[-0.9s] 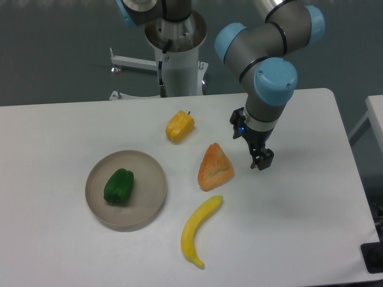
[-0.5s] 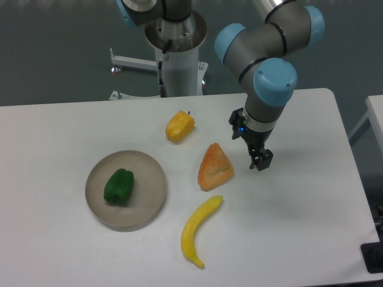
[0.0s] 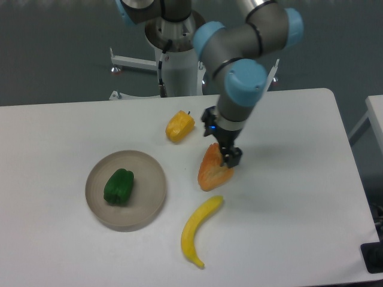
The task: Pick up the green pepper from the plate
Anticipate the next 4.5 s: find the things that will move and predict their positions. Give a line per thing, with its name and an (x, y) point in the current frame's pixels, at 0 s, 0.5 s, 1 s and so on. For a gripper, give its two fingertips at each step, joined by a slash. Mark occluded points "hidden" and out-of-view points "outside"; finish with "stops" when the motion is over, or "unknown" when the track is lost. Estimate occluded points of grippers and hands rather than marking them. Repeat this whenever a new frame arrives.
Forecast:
green pepper: (119, 187) (119, 187) (119, 187) (119, 187) (119, 187) (134, 185) (179, 178) (232, 165) (248, 150) (254, 142)
gripper: (223, 162)/(208, 135) (177, 161)/(152, 141) (153, 173)/(124, 160) (141, 180)/(111, 170) (133, 184)/(104, 173) (132, 182)/(121, 179) (187, 173)/(177, 168) (244, 162)/(234, 156) (267, 149)/(259, 140) (265, 143)/(259, 134)

